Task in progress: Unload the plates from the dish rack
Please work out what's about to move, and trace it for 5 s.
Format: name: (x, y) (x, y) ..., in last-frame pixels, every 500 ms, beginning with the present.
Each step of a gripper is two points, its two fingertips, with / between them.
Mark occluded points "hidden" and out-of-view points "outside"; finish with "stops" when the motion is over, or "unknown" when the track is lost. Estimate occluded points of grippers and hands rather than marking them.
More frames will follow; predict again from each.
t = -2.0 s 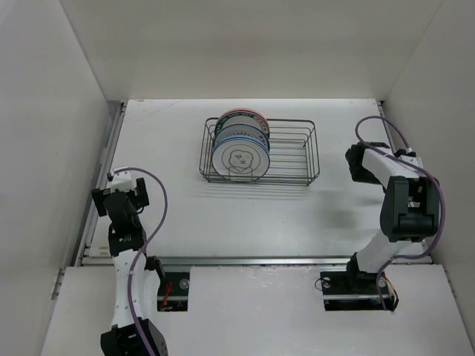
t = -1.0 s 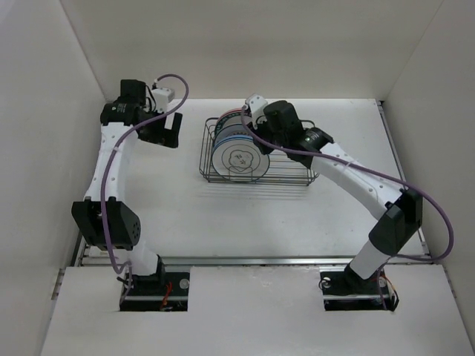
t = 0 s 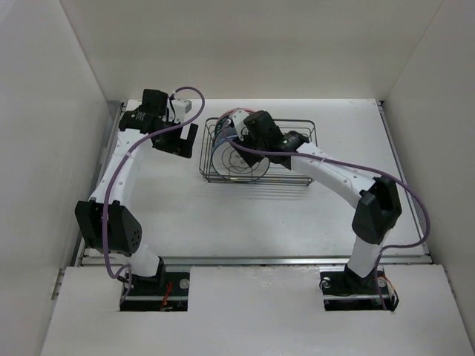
black wire dish rack: (259, 151) (259, 151) (259, 151) (259, 151) (259, 151) (259, 151) (255, 151) (253, 151) (252, 151) (252, 151) (245, 130)
white plate with thin dark rim: (240, 159) (240, 159) (240, 159) (240, 159) (240, 159) (240, 159) (239, 156) (240, 150) (243, 142) (241, 199) (229, 216)
blue plate: (240, 156) (240, 156) (240, 156) (240, 156) (240, 156) (240, 156) (236, 152) (233, 150) (233, 150) (233, 150) (228, 136)
orange sunburst plate: (241, 147) (241, 147) (241, 147) (241, 147) (241, 147) (241, 147) (238, 143) (237, 141) (237, 141) (237, 141) (225, 127)
plate with green lettered rim: (242, 135) (242, 135) (242, 135) (242, 135) (242, 135) (242, 135) (241, 132) (240, 130) (240, 130) (240, 130) (224, 117)
pink plate: (243, 130) (243, 130) (243, 130) (243, 130) (243, 130) (243, 130) (243, 127) (243, 125) (243, 125) (243, 125) (223, 113)
robot's left gripper: (165, 147)/(191, 155) (164, 148)/(190, 155) (165, 150)/(191, 157) (165, 153)/(191, 160) (164, 154)/(190, 161) (163, 154)/(189, 161) (163, 156)/(189, 162) (165, 157)/(191, 162) (186, 151)/(201, 153) (198, 153)/(199, 153) (195, 153)/(197, 152)
robot's right gripper: (246, 155)/(255, 146) (246, 141)/(252, 135) (244, 144)/(253, 136) (246, 143)/(260, 131) (249, 150)/(261, 141) (250, 155)/(261, 147) (254, 153)/(255, 153) (266, 139)/(266, 138) (266, 146)/(266, 146) (263, 199)/(263, 199) (248, 213)/(248, 213)

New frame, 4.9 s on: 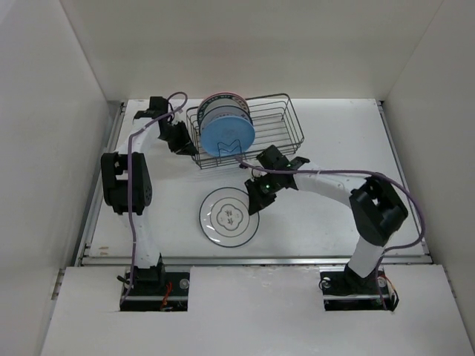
white plate with thin dark rim: (229, 217) (224, 213) (220, 211) (220, 211) (220, 211) (220, 211) (216, 209) (209, 207) stops
blue plate: (228, 136) (225, 133) (223, 128) (229, 112) (234, 96) (248, 141) (266, 205) stops
orange sunburst plate: (226, 128) (224, 125) (224, 123) (226, 122) (228, 121) (229, 121) (229, 121) (229, 121) (229, 121) (229, 121) (232, 118)
plate with green lettered rim: (224, 117) (224, 115) (224, 113) (227, 111) (229, 110) stops
pink plate: (223, 113) (224, 110) (224, 108) (227, 107) (229, 106) stops
robot's left gripper: (196, 154)/(197, 153) (191, 148)/(193, 147) (190, 143)/(192, 143) (192, 138)/(194, 139) (193, 139)/(195, 139) (193, 139)/(196, 139) (193, 139)/(196, 139) (189, 120)/(200, 123) (205, 99)/(221, 109) (213, 105)/(217, 107) (212, 106)/(214, 107)
robot's right gripper: (250, 213)/(250, 212) (237, 204)/(246, 198) (235, 139)/(251, 131) (249, 128)/(249, 128) (256, 107)/(257, 107) (273, 142)/(273, 142) (291, 215)/(291, 215) (287, 202)/(301, 205) (296, 131)/(318, 134) (294, 132)/(308, 136) (299, 134)/(299, 134)

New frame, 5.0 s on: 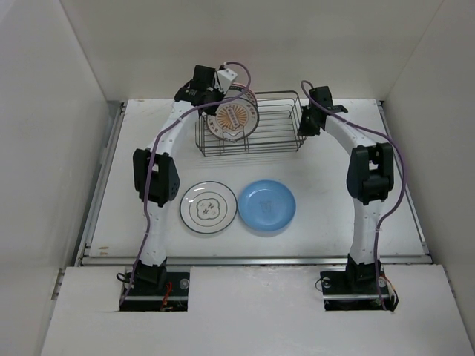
orange sunburst plate: (232, 119) (218, 102) (215, 110) (199, 124) (200, 189) (204, 203) (207, 206) stops
plate with green lettered rim: (232, 108) (231, 108) (231, 108) (231, 108) (231, 108) (231, 108) (231, 108) (231, 108) (230, 107) (228, 104) (232, 93)
robot's left gripper: (212, 106)/(214, 108) (202, 93)/(203, 94) (197, 99)/(199, 99) (179, 109)/(180, 110) (187, 165)/(188, 166) (191, 176)/(198, 185) (181, 140)/(201, 147) (179, 133)/(200, 135) (199, 137)/(201, 137) stops
robot's right gripper: (298, 134)/(299, 134) (299, 135)/(299, 135) (299, 135)/(299, 135) (298, 136)/(298, 136) (298, 136)/(298, 136) (294, 136)/(303, 138) (277, 107)/(292, 106) (250, 105)/(258, 103) (248, 109)/(254, 108) (249, 109)/(249, 109) (255, 98)/(255, 98)

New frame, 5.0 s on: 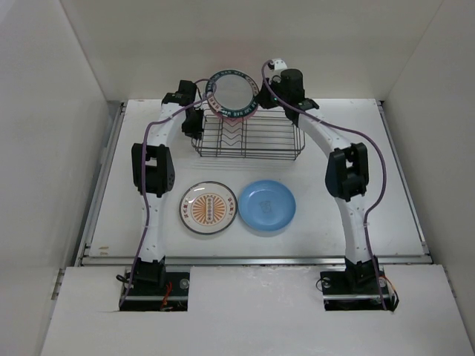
plate with green lettered rim: (232, 93) (237, 79) (223, 138) (215, 175) (208, 208) stops
pink plate: (233, 103) (233, 106) (233, 106) (233, 106) (233, 106) (233, 106) (231, 103) (238, 75) (250, 91) (266, 190) (269, 203)
robot's left gripper: (199, 139)/(201, 139) (193, 139)/(203, 140) (182, 122)/(203, 124) (173, 122)/(196, 123) (174, 128)/(198, 129) (183, 137)/(205, 139) (193, 141)/(196, 141) (196, 141)/(198, 141) (191, 141)/(198, 141) (181, 137)/(202, 135) (163, 119)/(191, 120)
robot's right gripper: (255, 98)/(255, 98) (260, 87)/(260, 87) (250, 134)/(250, 134) (230, 197)/(232, 196) (225, 174)/(234, 168) (244, 91)/(263, 89) (253, 104)/(253, 104) (259, 80)/(260, 80) (272, 105)/(273, 104) (291, 207)/(292, 207) (288, 193)/(310, 195)

